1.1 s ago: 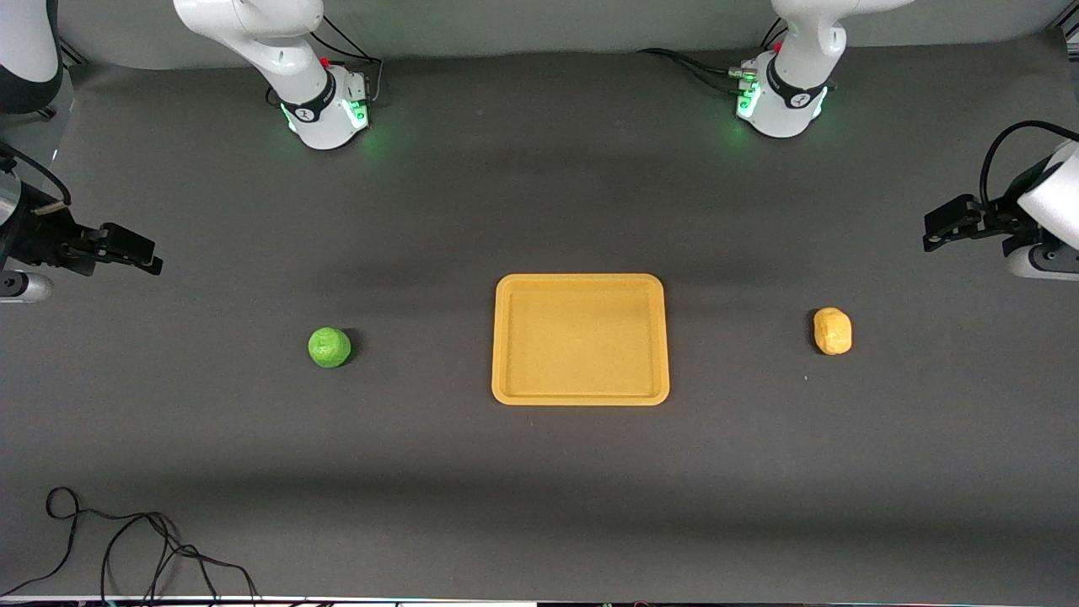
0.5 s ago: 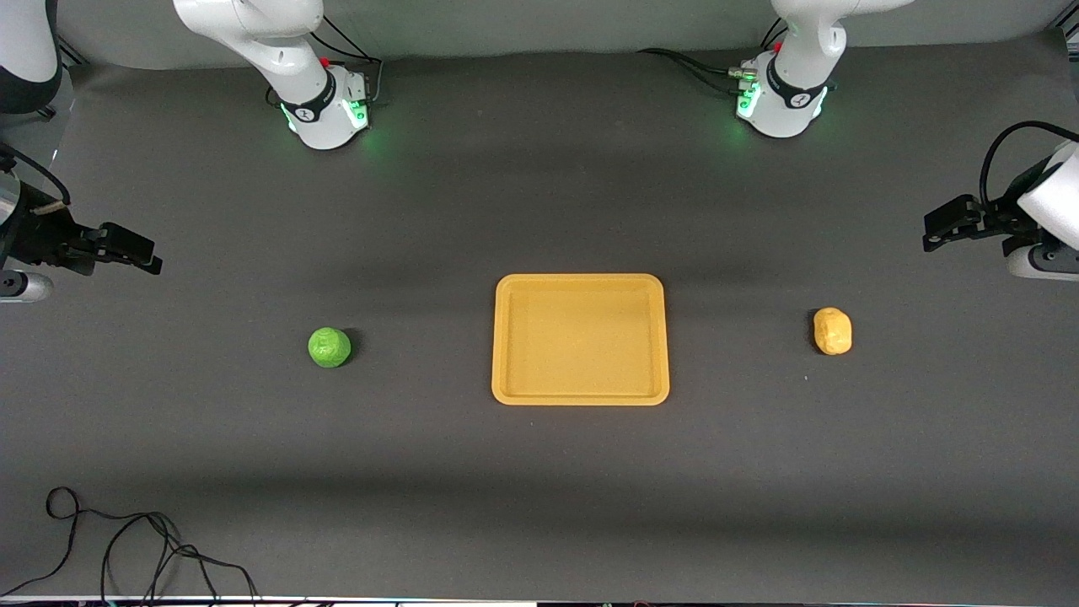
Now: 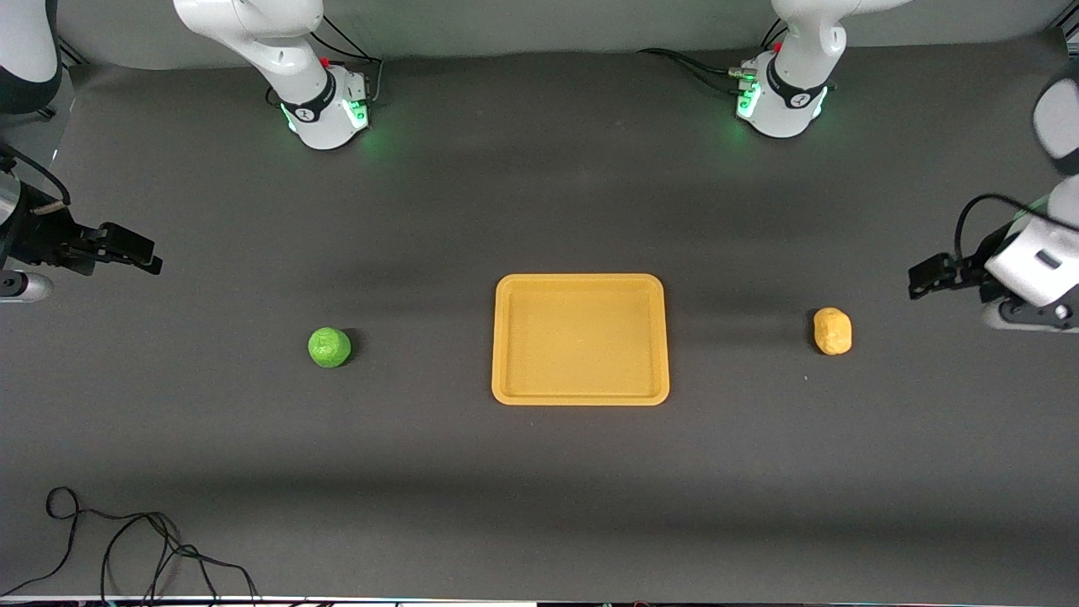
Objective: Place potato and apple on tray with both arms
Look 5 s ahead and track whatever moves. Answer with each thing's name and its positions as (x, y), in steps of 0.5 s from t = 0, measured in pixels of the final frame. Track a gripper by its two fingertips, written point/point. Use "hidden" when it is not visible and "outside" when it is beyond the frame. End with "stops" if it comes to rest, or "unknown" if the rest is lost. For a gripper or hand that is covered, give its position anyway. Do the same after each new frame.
yellow potato: (833, 330) (833, 330) (836, 326) (842, 317) (821, 316) (693, 325) (646, 339) (640, 341) stops
green apple: (329, 347) (329, 347) (329, 347) (329, 347) (329, 347) (329, 347) (327, 348) (322, 352) (317, 355) (338, 333) (371, 300)
robot's left gripper: (914, 293)/(980, 296) (866, 337)/(918, 340) (822, 334)/(865, 338) (825, 335)/(851, 337) (816, 343)/(845, 341) (662, 349)/(689, 345) (635, 356)/(660, 352) (629, 356)/(673, 351) (644, 357)/(692, 349) (782, 298)/(846, 289) (942, 251)/(1019, 254)
robot's right gripper: (95, 269)/(157, 268) (95, 269)/(157, 268) (96, 269)/(158, 268) (136, 275)/(199, 274) (200, 301)/(262, 298) (240, 329)/(294, 327) (288, 340)/(333, 337) (303, 349)/(345, 347) (309, 357)/(340, 355) (246, 334)/(286, 331) (245, 312)/(291, 308)

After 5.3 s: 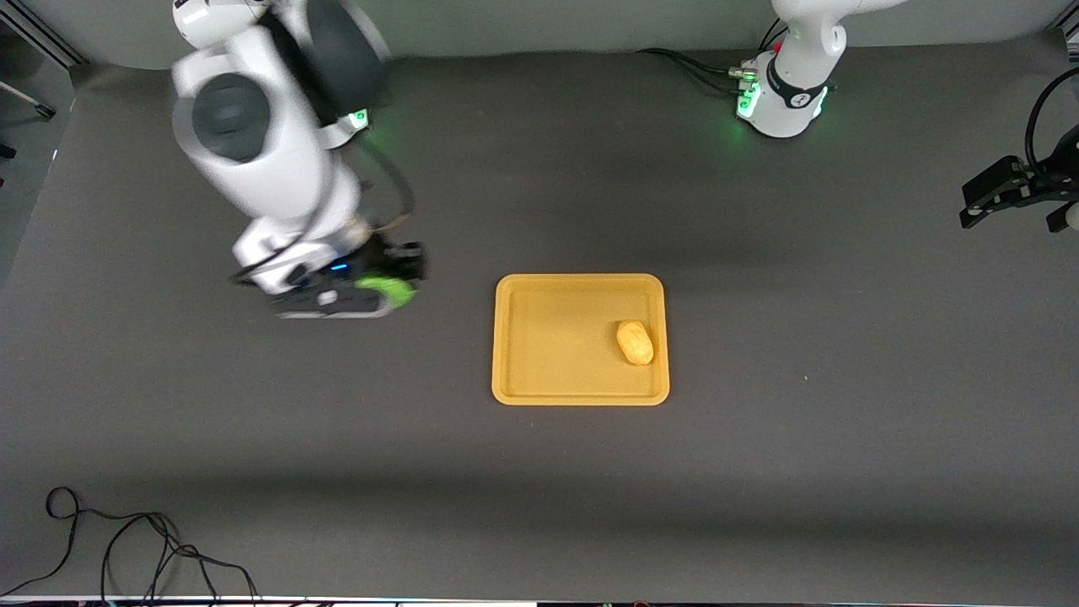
green apple: (388, 283) (473, 297) (558, 310) (586, 324) (578, 337) (570, 341) stops
robot's left gripper: (965, 223)/(1046, 227) (973, 223)/(1048, 226) (969, 236)/(1042, 243) (985, 244)/(1056, 248) (984, 243)/(1055, 247) (967, 250)/(1038, 251) (960, 255)/(1029, 255) (966, 261)/(1037, 261) (967, 268)/(1038, 269) (981, 279)/(1055, 280) (984, 288)/(1060, 289)
robot's right gripper: (361, 284)/(407, 284) (544, 249)/(585, 255) (563, 306)/(598, 313) (557, 330)/(590, 337) (549, 337)/(592, 345) (524, 298)/(576, 312) (382, 265)/(448, 273) (189, 277)/(259, 274) (96, 265)/(162, 266) (81, 266)/(147, 268) (82, 266)/(147, 268)

